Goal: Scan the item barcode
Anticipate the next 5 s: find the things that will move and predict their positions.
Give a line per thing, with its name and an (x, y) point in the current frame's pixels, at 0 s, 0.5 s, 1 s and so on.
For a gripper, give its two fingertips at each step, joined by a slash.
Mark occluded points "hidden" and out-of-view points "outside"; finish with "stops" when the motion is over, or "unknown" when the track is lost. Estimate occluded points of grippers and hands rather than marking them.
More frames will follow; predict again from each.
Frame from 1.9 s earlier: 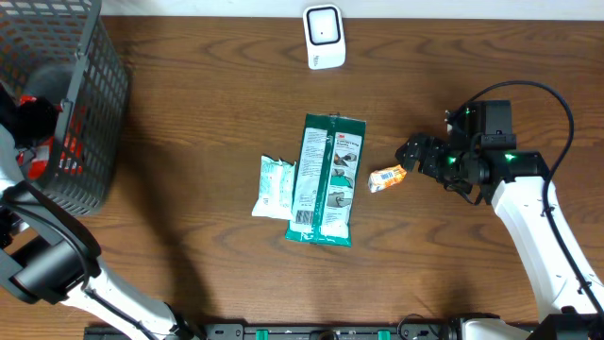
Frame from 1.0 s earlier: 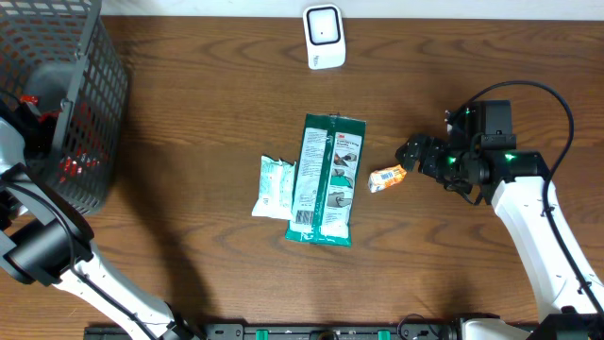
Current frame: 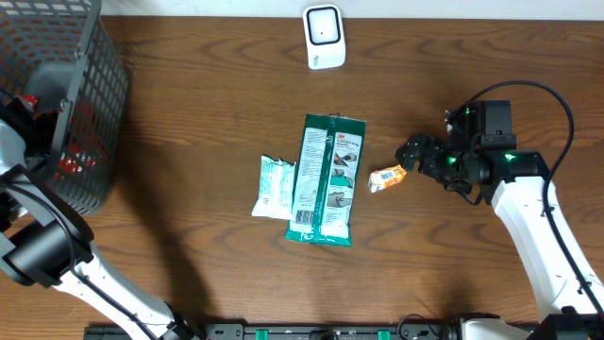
red snack bag: (62, 138) (59, 135) (13, 84) (121, 94) (273, 139) (321, 161) (326, 164) stops
robot's left gripper: (32, 153)/(59, 133) (45, 139)/(47, 138) outside (102, 85)/(105, 84) (286, 143)/(289, 143) (322, 154)/(333, 153) (298, 131)/(329, 132) (54, 38)/(104, 24) outside outside/(19, 135) outside/(21, 130)

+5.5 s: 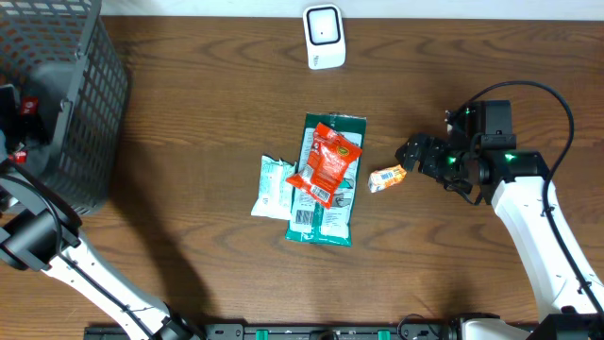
red Nescafe stick sachet: (24, 129) (37, 126) (42, 126) hidden (181, 94) (244, 152) (236, 223) stops
robot's left gripper: outside/(29, 134) (20, 137)/(38, 133) (29, 135)/(30, 134) outside (134, 83)/(136, 83) (274, 144)/(275, 145) (276, 150)/(278, 151) (221, 177)/(254, 186) (231, 211)/(254, 214) (237, 218)/(252, 219) (237, 220)/(250, 221)

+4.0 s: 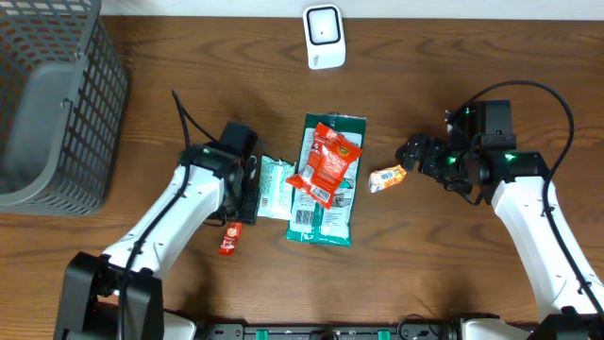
robot's left gripper: (231, 211)/(254, 214) (237, 218)/(252, 219) (237, 220)/(250, 221) (236, 218)/(246, 219) (236, 212)/(246, 213) (227, 208)/(255, 211) (226, 217)/(253, 220) (232, 218)/(242, 219) (225, 216)/(252, 221) (225, 213)/(252, 218) (221, 213)/(246, 218)

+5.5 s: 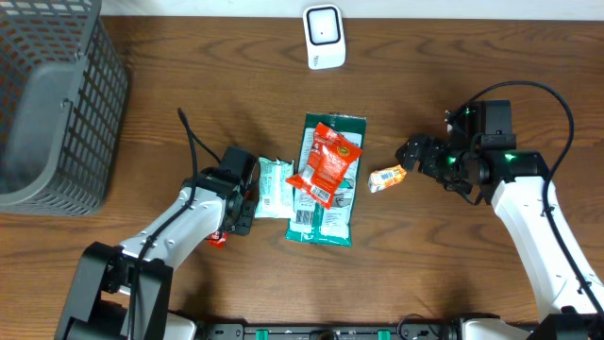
red Nescafe stick sachet: (233, 217) (238, 215) (237, 215) (272, 186) (290, 175) (299, 171) (313, 173) (335, 178) (357, 182) (386, 183) (420, 182)
robot's left gripper: (224, 219)/(242, 223) (235, 219)/(244, 221) (238, 221)/(240, 221) (277, 191)/(278, 191) (299, 176)/(299, 176) (302, 178)/(302, 178) (303, 177)/(304, 179) (284, 159)/(301, 168) (259, 162)/(286, 167) (252, 164)/(281, 169) (251, 164)/(280, 169)
robot's right gripper: (399, 153)/(437, 171) (399, 153)/(437, 171) (399, 153)/(437, 171) (396, 153)/(433, 171) (347, 145)/(361, 143) (302, 159)/(314, 150) (299, 155)/(300, 155) (321, 154)/(321, 154) (366, 165)/(366, 165) (371, 177)/(371, 177) (425, 161)/(425, 161)

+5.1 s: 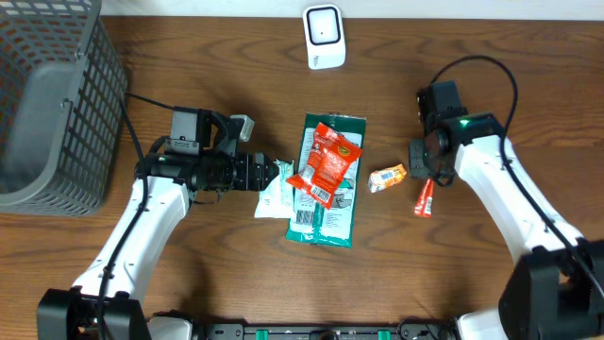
red Nescafe stick sachet: (429, 181) (419, 189) (412, 190) stops
robot's left gripper: (249, 165)/(278, 169) (247, 164)/(277, 168) (234, 167)/(267, 167) (222, 157)/(258, 156) stops
robot's right gripper: (431, 166)/(431, 166) (413, 178)/(441, 176) (397, 156)/(441, 155) (405, 154)/(438, 157) (397, 150)/(438, 153) (388, 160)/(422, 166) (371, 170)/(402, 176) (367, 166)/(399, 173) (370, 167)/(399, 173) (376, 171)/(395, 174) (373, 167)/(395, 167)

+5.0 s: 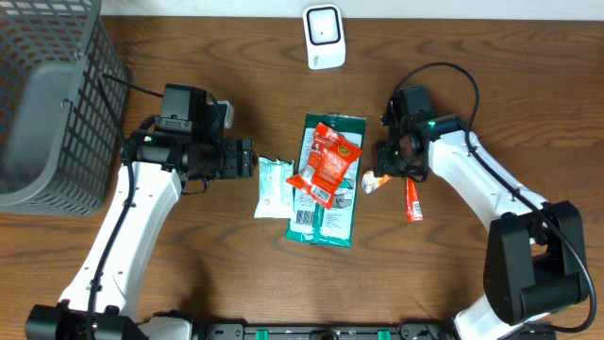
robot's right gripper: (373, 167)/(395, 167) (361, 168)/(400, 183) (373, 166)/(394, 181) (374, 165)/(391, 178) (378, 166)/(389, 173) (383, 165)/(397, 167) (377, 174)/(396, 176) (376, 181)/(385, 181) (366, 185)/(370, 185) (381, 179)/(385, 179) (379, 187)/(394, 187)

